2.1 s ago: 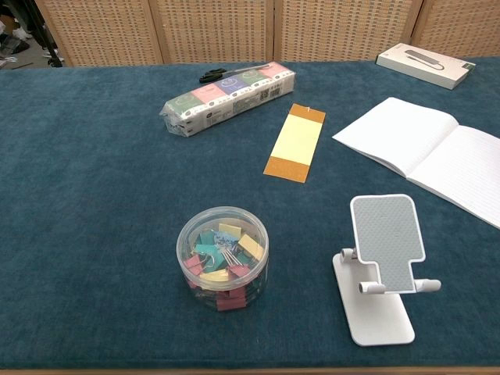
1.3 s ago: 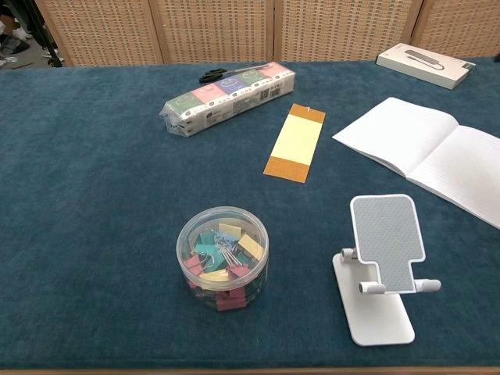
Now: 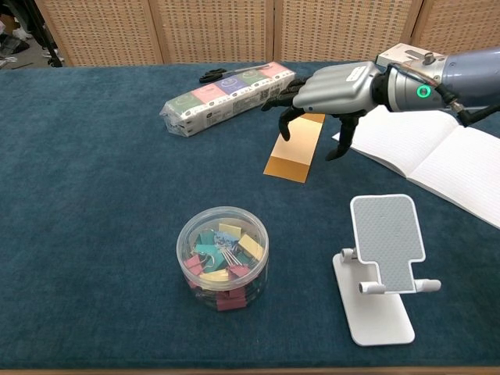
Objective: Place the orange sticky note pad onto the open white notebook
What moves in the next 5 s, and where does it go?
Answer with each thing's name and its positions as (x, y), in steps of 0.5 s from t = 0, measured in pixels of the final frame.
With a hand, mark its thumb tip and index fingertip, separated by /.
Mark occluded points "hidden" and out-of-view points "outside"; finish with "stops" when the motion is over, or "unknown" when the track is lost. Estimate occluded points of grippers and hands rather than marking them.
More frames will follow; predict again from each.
orange sticky note pad: (295, 142) (295, 142) (295, 142) (298, 142) (311, 142) (329, 96) (404, 54) (498, 56) (495, 111) (477, 136) (470, 144)
five-fingered robot hand: (327, 159)/(287, 140) (314, 159)/(268, 140) (316, 154)/(269, 137) (321, 157)/(277, 141) (324, 160)/(293, 144) (338, 119)/(309, 101) (409, 75)/(389, 57) (498, 68)/(493, 51) (498, 130)/(478, 110) (490, 153)/(458, 134) (486, 162)/(450, 143)

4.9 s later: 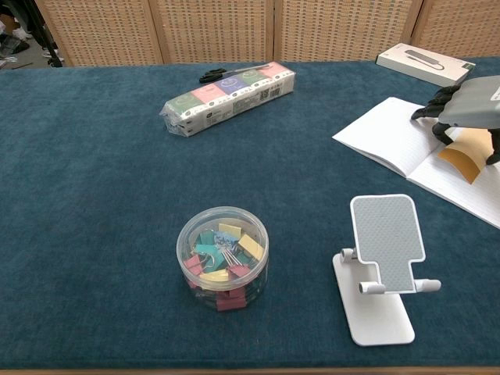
orange sticky note pad: (472, 145) (458, 141) (454, 146) (454, 146) (454, 146) (454, 146) (454, 148) (456, 153) (455, 157) (453, 159) (453, 162)
five-fingered robot hand: (487, 162)/(452, 144) (477, 159)/(434, 138) (477, 148)/(408, 112) (496, 129)/(433, 110) (498, 141)/(460, 122) (498, 154)/(454, 138) (498, 163)/(451, 149) (498, 169)/(452, 156) (498, 175)/(451, 161) (498, 178)/(449, 164) (498, 181)/(449, 167)

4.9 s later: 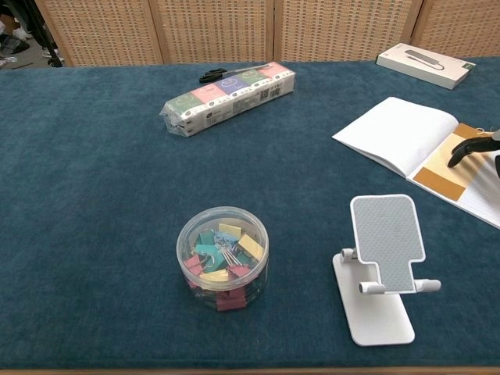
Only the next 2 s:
five-fingered robot hand: (498, 180)/(449, 166) (498, 183)/(449, 170) (498, 179)/(447, 166) (498, 173)/(446, 159) (498, 170)/(446, 154)

